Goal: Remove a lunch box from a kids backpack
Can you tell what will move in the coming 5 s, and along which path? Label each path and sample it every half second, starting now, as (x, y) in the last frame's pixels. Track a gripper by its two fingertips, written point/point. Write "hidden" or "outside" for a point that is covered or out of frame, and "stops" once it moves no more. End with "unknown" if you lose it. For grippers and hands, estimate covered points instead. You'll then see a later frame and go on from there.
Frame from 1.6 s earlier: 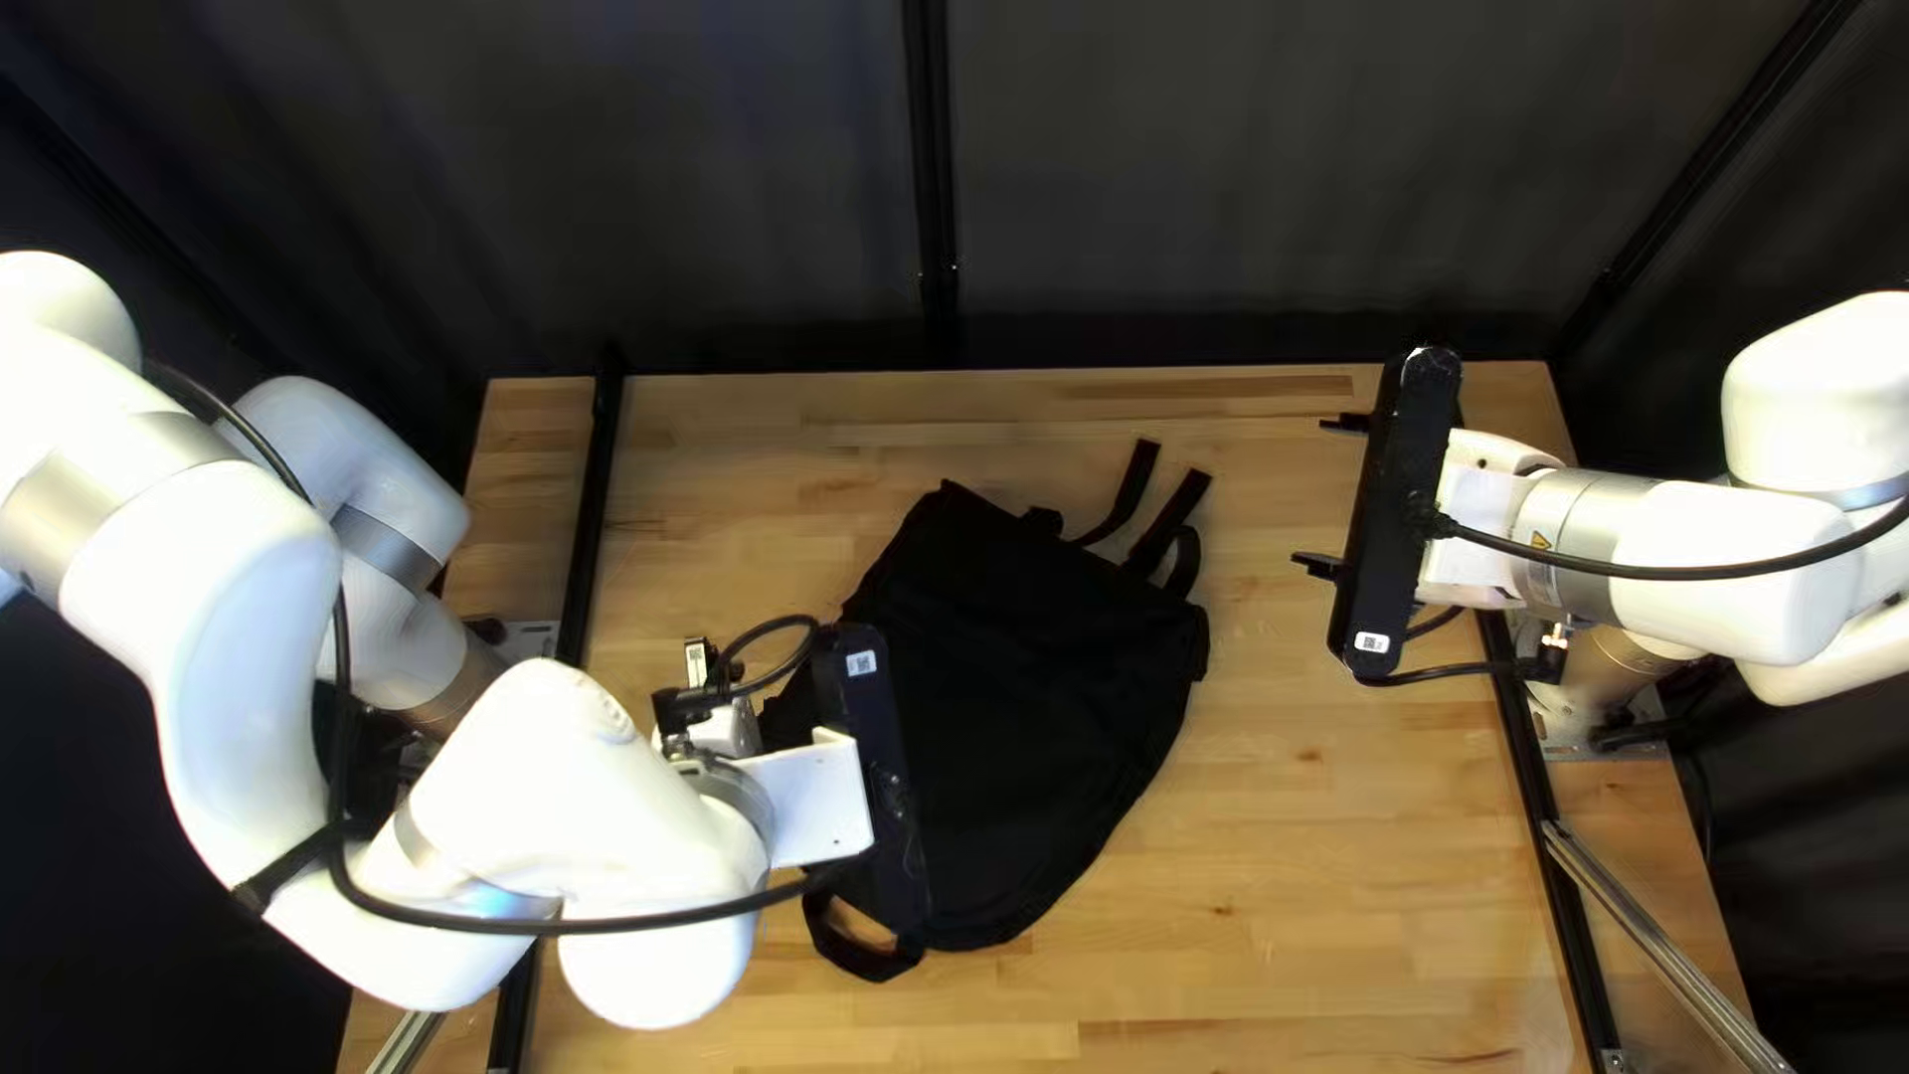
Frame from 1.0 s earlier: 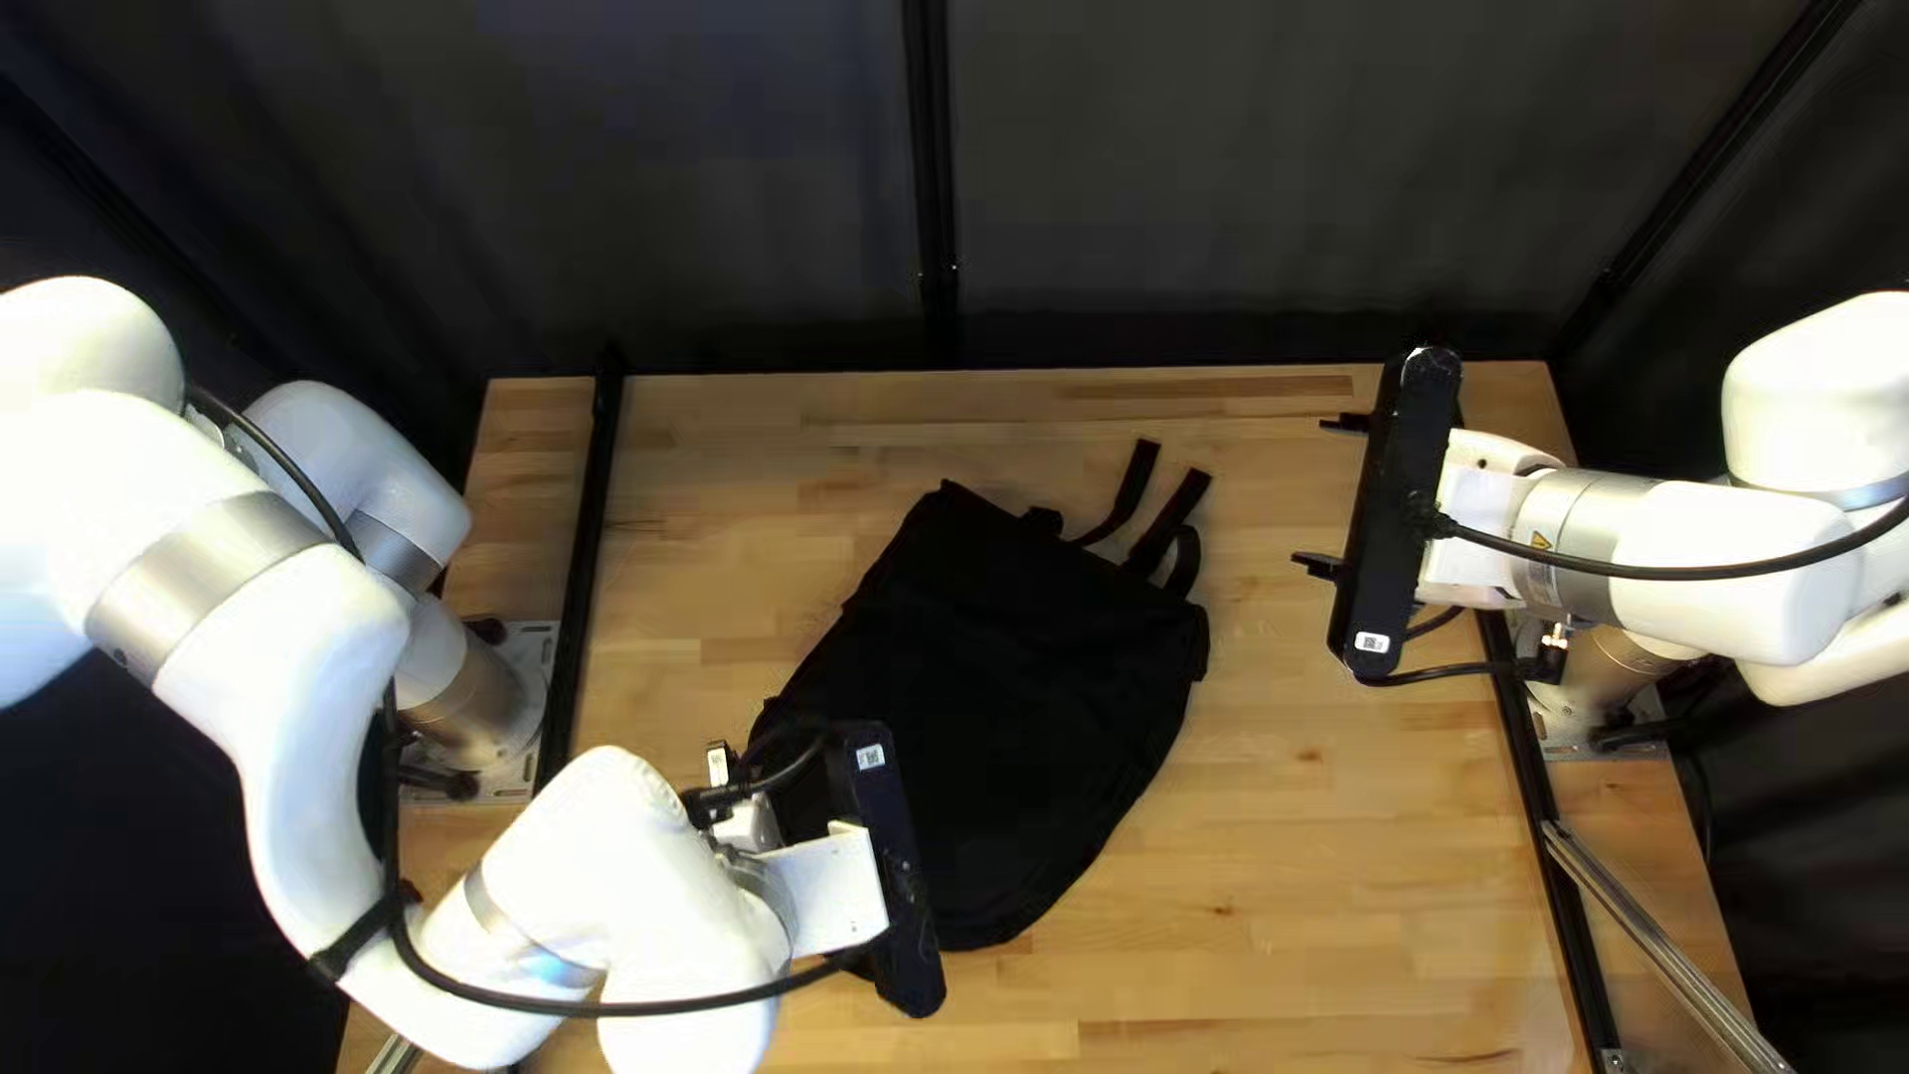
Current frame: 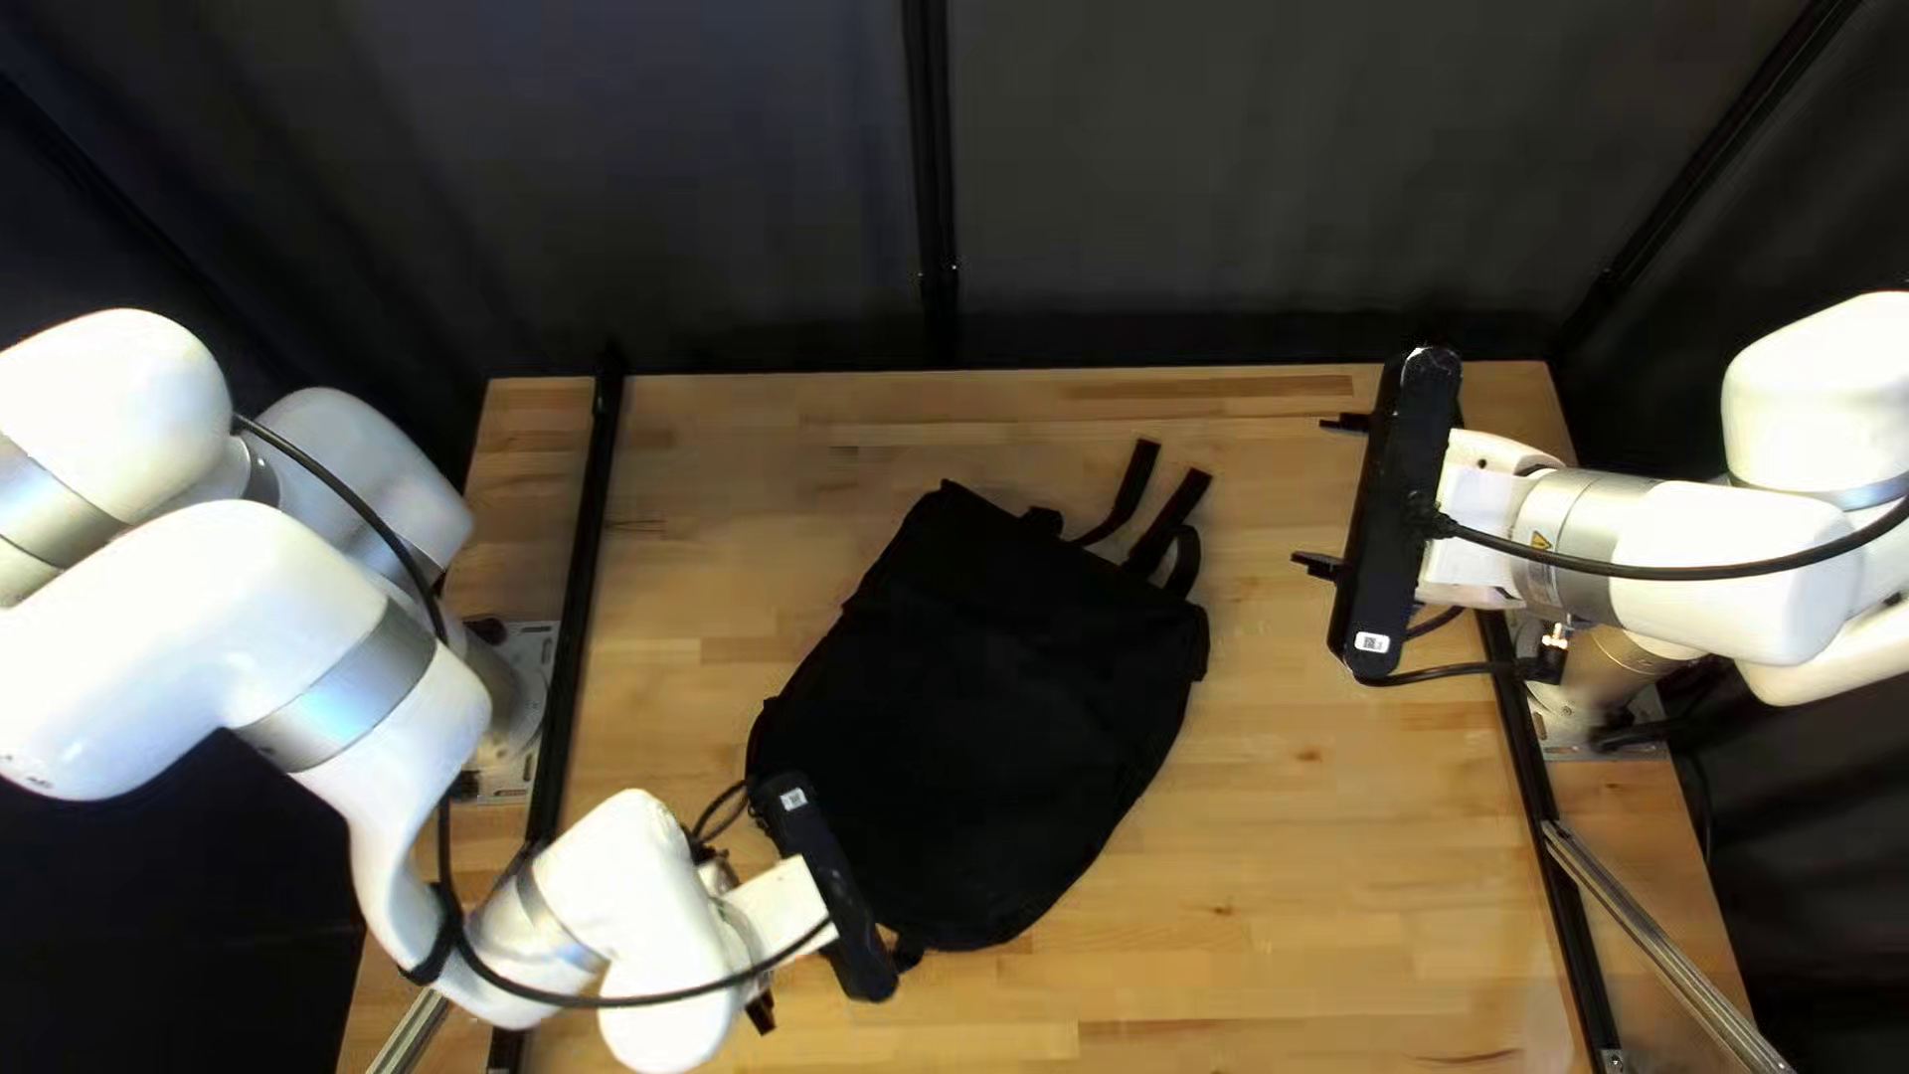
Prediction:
black backpack: (981, 713) (981, 713) (981, 713) (981, 713) (985, 710) (987, 707) (988, 708) (992, 712) (998, 717) (1010, 706) (1035, 685)
robot's left gripper: (708, 860)/(753, 957) (680, 828)/(740, 914) (697, 805)/(761, 884) (705, 785)/(771, 858) (753, 811)/(753, 811) (747, 820)/(747, 820) (748, 831)/(748, 831) (750, 835)/(750, 835) (783, 847)/(783, 847) (793, 825)/(793, 825) (820, 788)/(820, 788)
robot's right gripper: (1309, 550)/(1333, 425) (1309, 550)/(1333, 425) (1309, 550)/(1333, 425) (1309, 550)/(1333, 425) (1309, 550)/(1333, 425) (1309, 550)/(1333, 425) (1309, 550)/(1333, 425) (1309, 550)/(1333, 425) (1179, 536)/(1191, 422) (1056, 573)/(1056, 466) (1008, 604)/(1002, 500)

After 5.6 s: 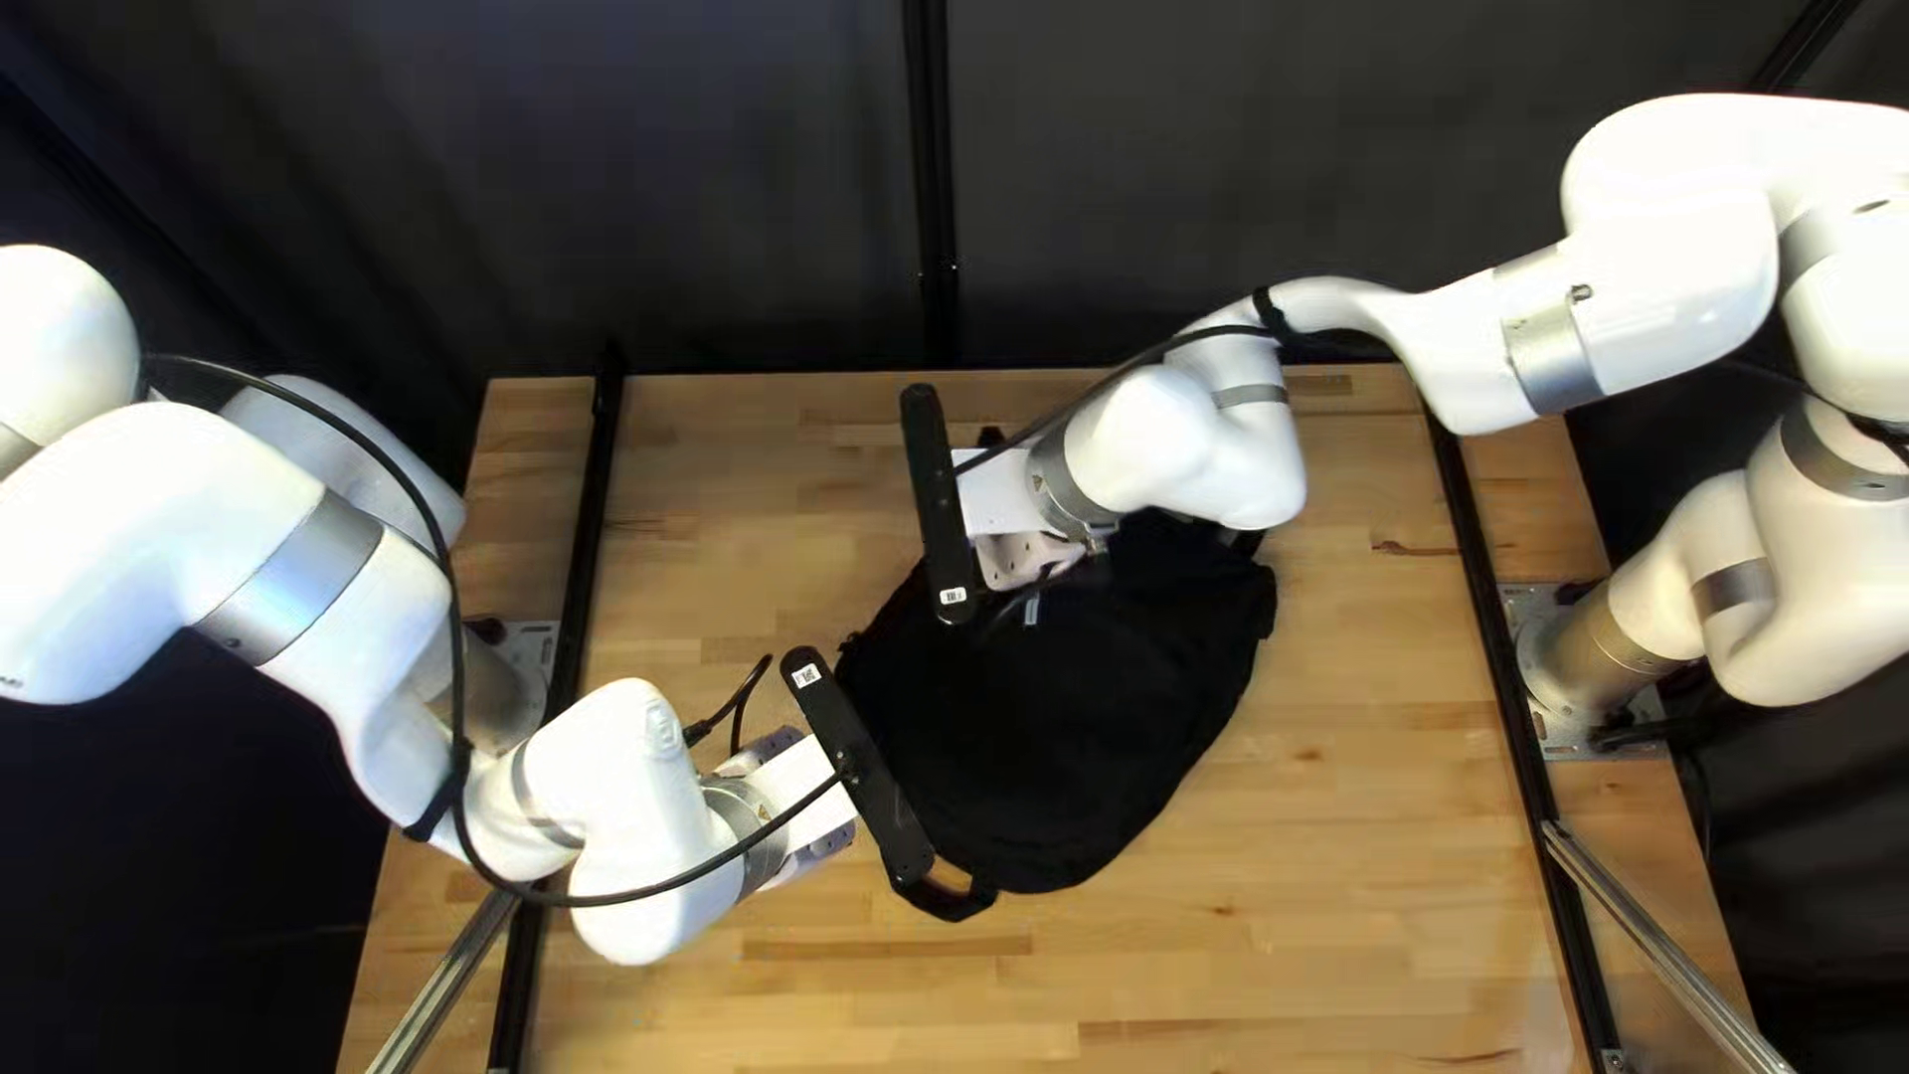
black backpack: (1053, 671) (1053, 671) (1053, 674) (1053, 674) (1053, 674) (1053, 674) (1036, 657) (1021, 642) (1018, 638) stops
robot's left gripper: (839, 767)/(839, 767) (839, 765)/(839, 765) (837, 777)/(837, 777) (837, 782)/(837, 782) (841, 782)/(841, 782) (844, 779)/(844, 779) (853, 778)/(853, 778) (867, 780)/(867, 780) (888, 784)/(888, 784) (898, 790)/(898, 790) (929, 799)/(929, 799)
robot's right gripper: (979, 601)/(956, 504) (972, 599)/(926, 514) (971, 601)/(925, 516) (946, 628)/(886, 559) (919, 644)/(855, 584) (883, 628)/(883, 628) (854, 605)/(854, 605) (845, 599)/(845, 599) (840, 603)/(840, 603) stops

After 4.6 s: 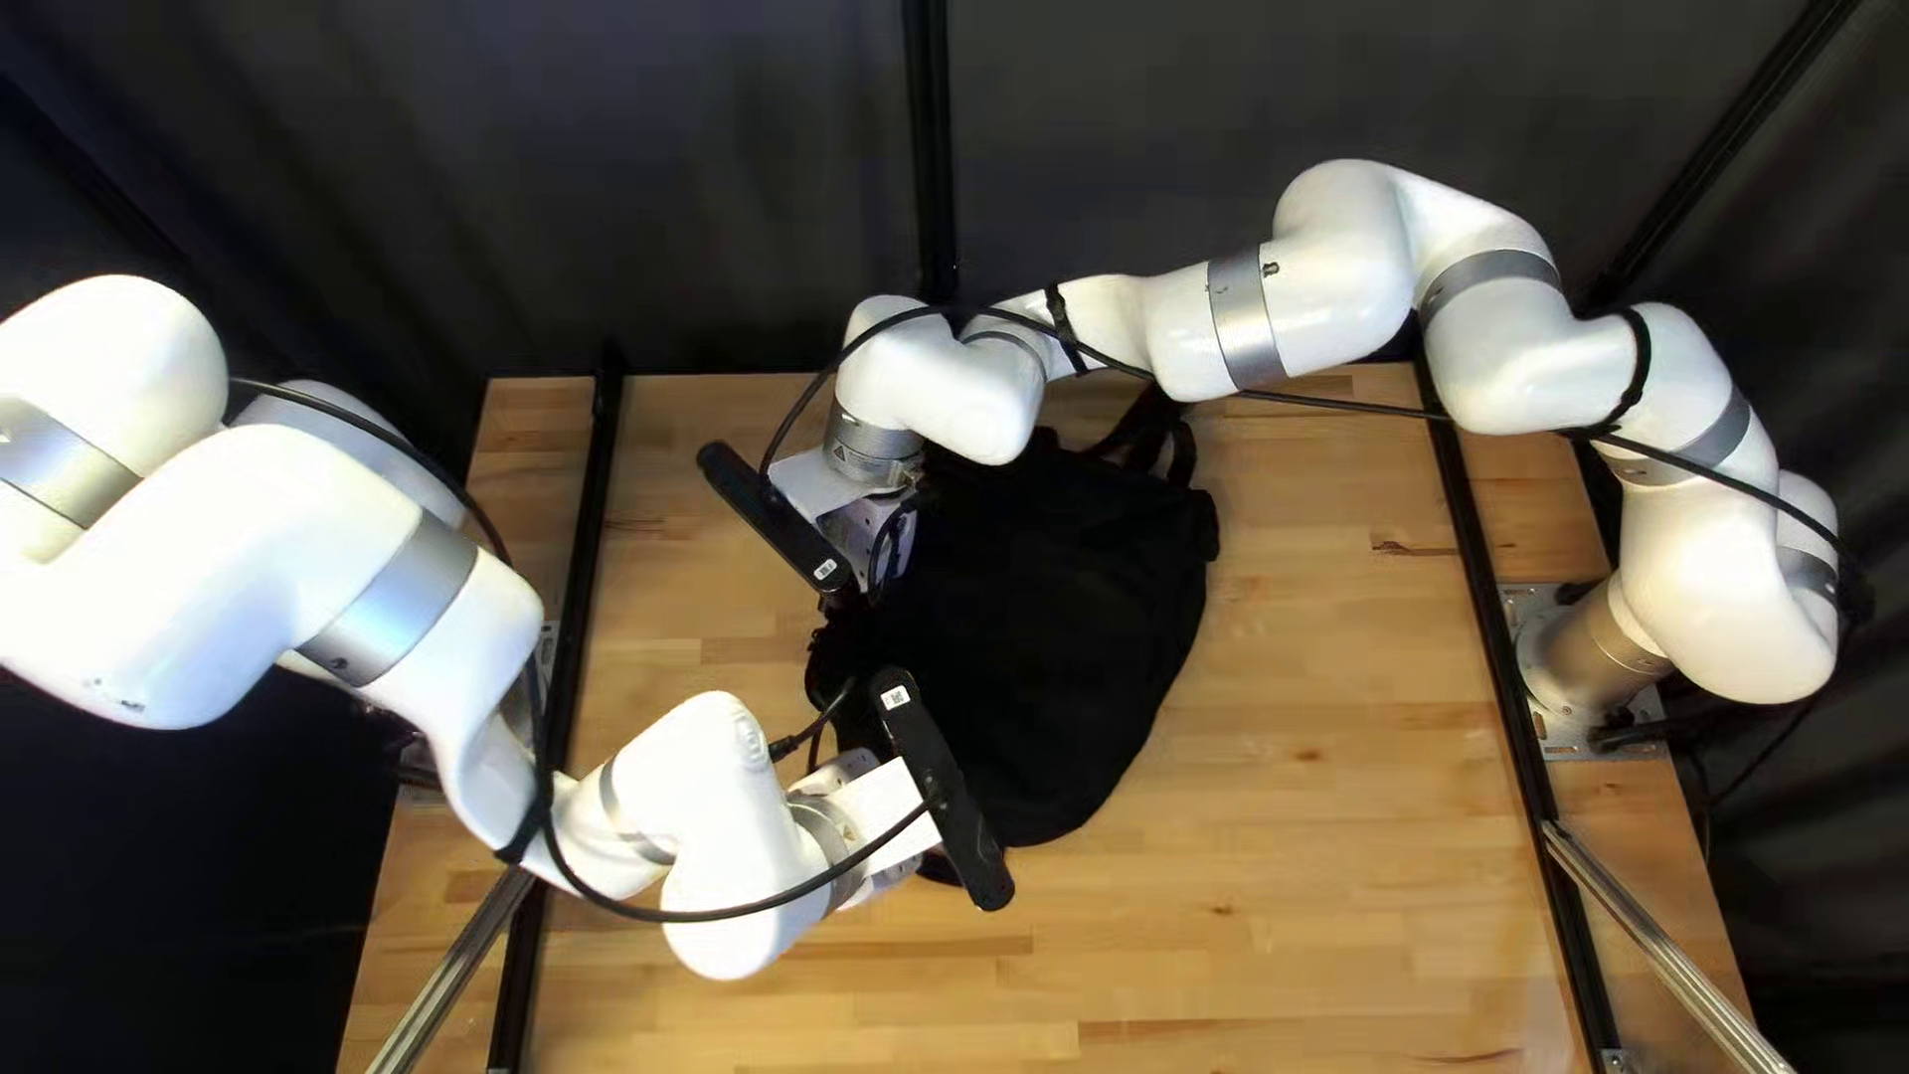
robot's left gripper: (903, 792)/(903, 792) (932, 800)/(932, 800) (955, 803)/(955, 803) (970, 801)/(970, 801) (992, 800)/(992, 800) (968, 762)/(1004, 865) (905, 796)/(934, 905) (810, 787)/(839, 892) (773, 697)/(799, 800) (792, 649)/(817, 747) (837, 700)/(837, 700)
robot's right gripper: (837, 611)/(837, 611) (836, 616)/(836, 616) (831, 621)/(831, 621) (830, 626)/(830, 626) (827, 633)/(827, 633) (835, 639)/(835, 639) (898, 678)/(829, 616) (1006, 698)/(935, 623) (1105, 855)/(1024, 771) (1148, 969)/(1066, 891) (1094, 965)/(1021, 886)

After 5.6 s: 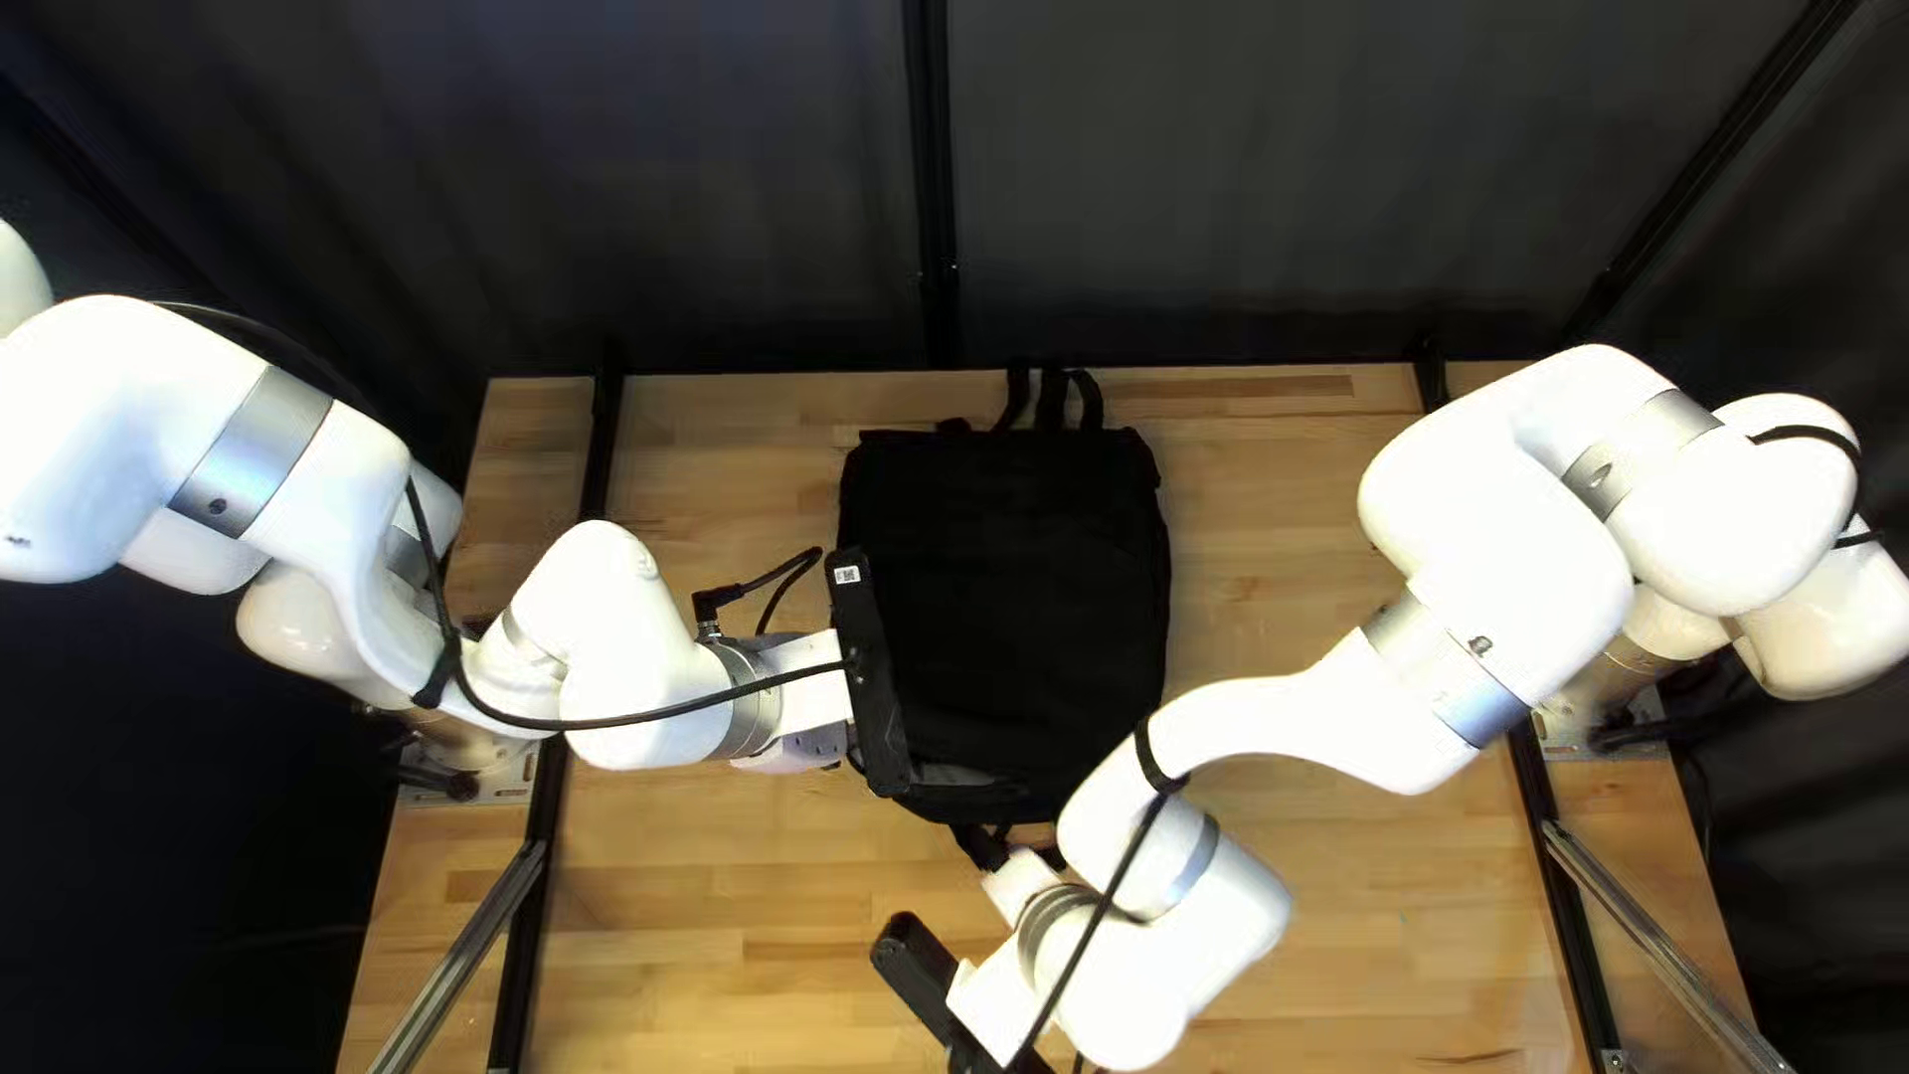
robot's right gripper: (1054, 930)/(984, 853) (1007, 868)/(1002, 863) (1025, 845)/(1025, 845) (1072, 836)/(1072, 836) (1106, 823)/(1106, 823) (1136, 803)/(1136, 803) (1167, 767)/(1167, 767) (1188, 730)/(1188, 730) (1193, 689)/(1193, 689) (1194, 644)/(1194, 644) (1186, 603)/(1186, 603)

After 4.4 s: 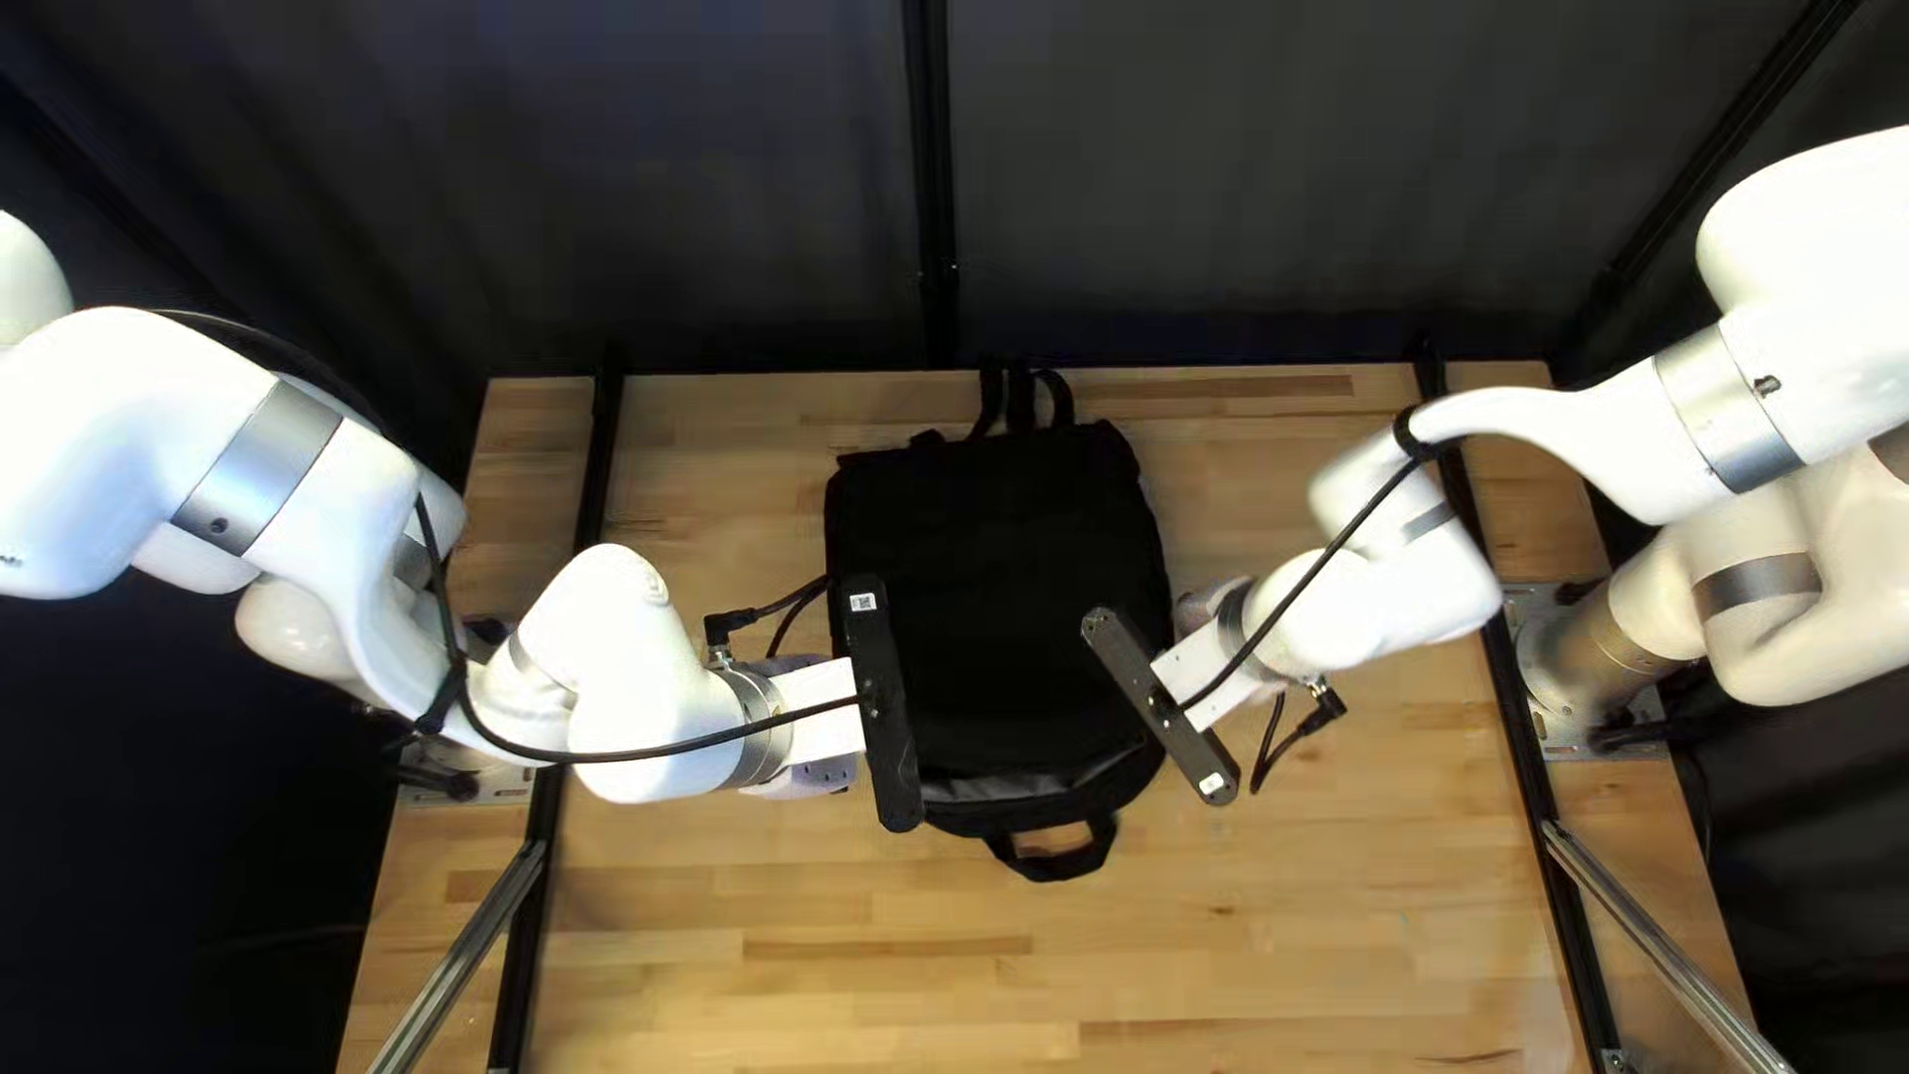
robot's left gripper: (859, 722)/(859, 722) (861, 722)/(861, 722) (861, 722)/(861, 722) (868, 719)/(868, 719) (874, 730)/(874, 730) (870, 774)/(870, 774) (887, 767)/(887, 767) (887, 758)/(887, 758) (875, 750)/(875, 750) (866, 747)/(866, 747) (840, 700)/(887, 797)
robot's right gripper: (1193, 649)/(1193, 649) (1189, 608)/(1189, 608) (1172, 570)/(1172, 570) (1212, 604)/(1153, 531) (1247, 697)/(1194, 610) (1270, 758)/(1220, 670) (1185, 809)/(1137, 718) (1137, 830)/(1091, 744) (1098, 802)/(1059, 731) (1056, 731)/(1056, 730) (1049, 709)/(1049, 709)

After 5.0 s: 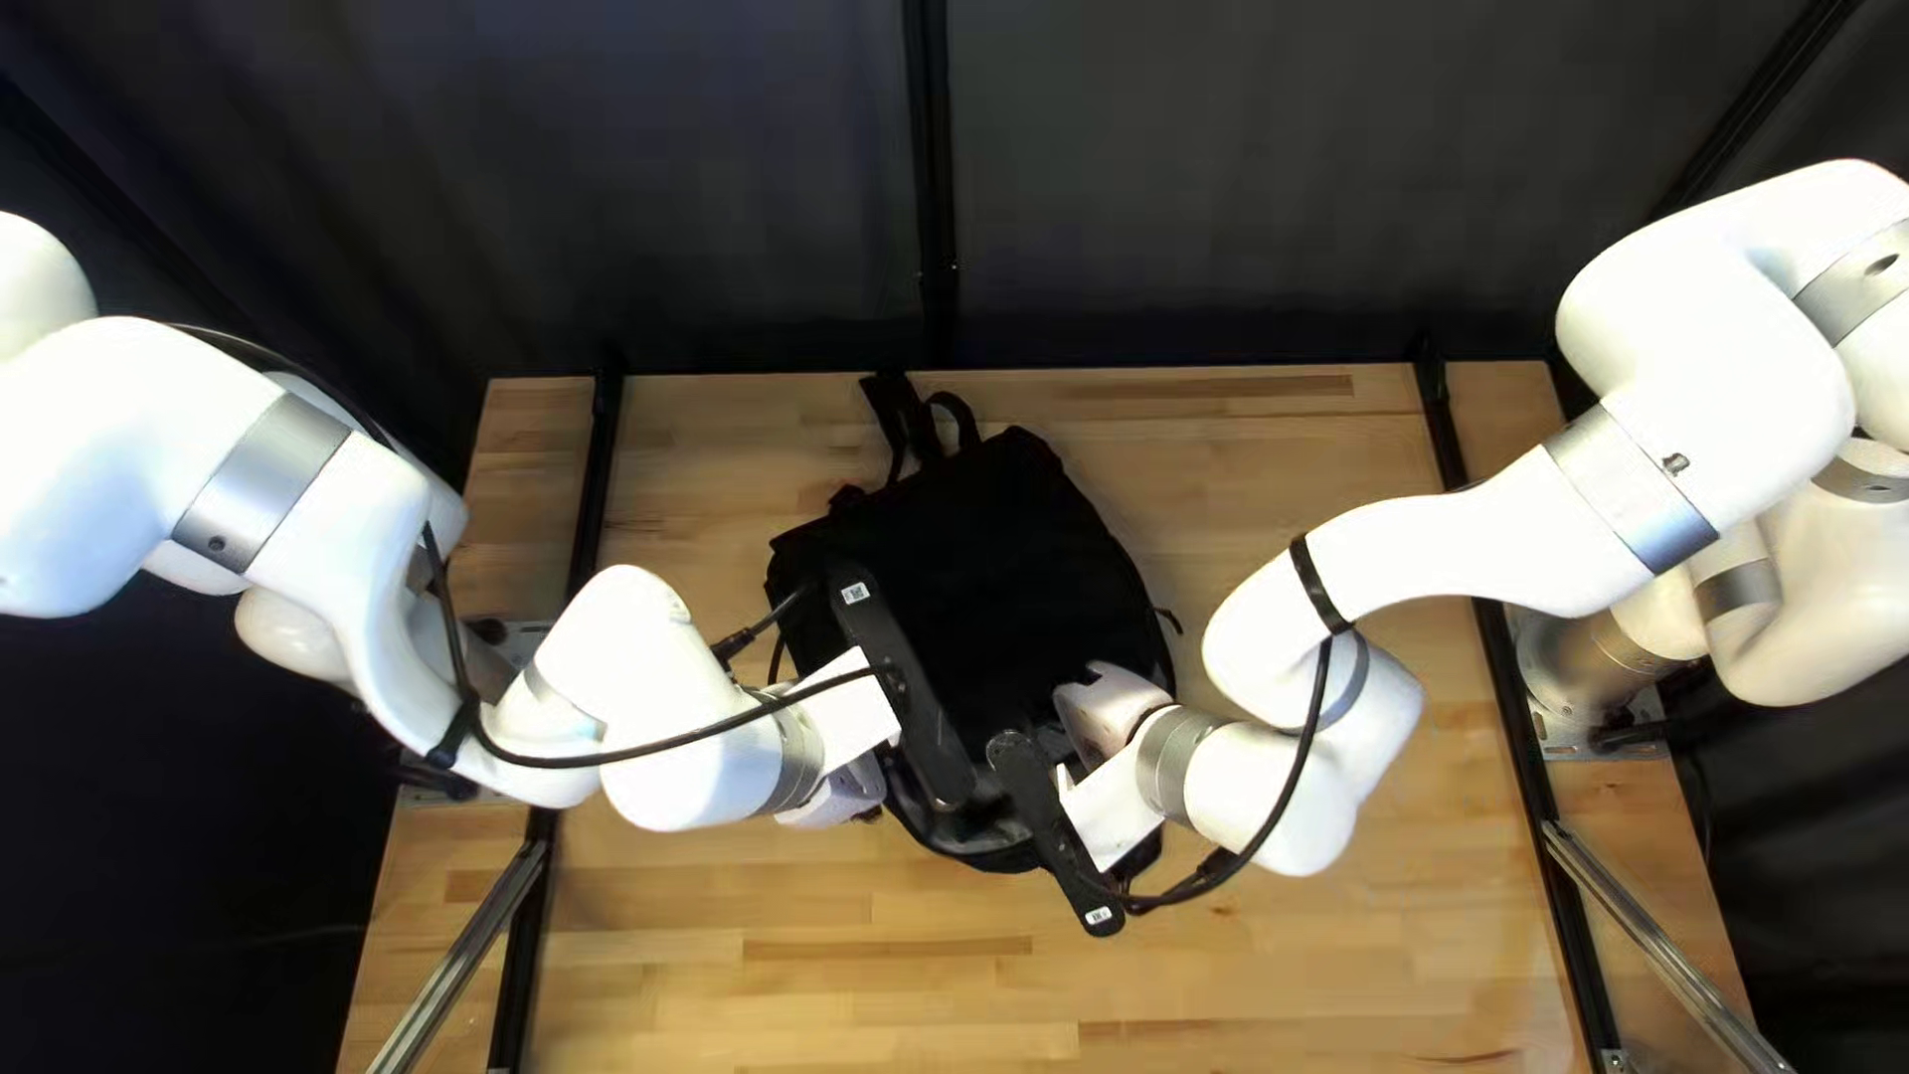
robot's left gripper: (841, 702)/(888, 799) (854, 727)/(888, 834) (853, 692)/(873, 803) (886, 669)/(899, 782) (924, 663)/(937, 772) (930, 663)/(940, 733) (952, 689)/(952, 690) (950, 678)/(950, 679) (934, 652)/(934, 652) (920, 634)/(920, 634) (916, 631)/(916, 631)
robot's right gripper: (1048, 707)/(1048, 707) (1039, 687)/(1039, 687) (1038, 683)/(1038, 683) (1036, 675)/(1036, 675) (1033, 677)/(1033, 677) (1026, 680)/(1026, 680) (1030, 687)/(1020, 673) (1068, 727)/(1012, 649) (1099, 783)/(1040, 708) (1056, 786)/(1000, 723) (1038, 778)/(986, 721)

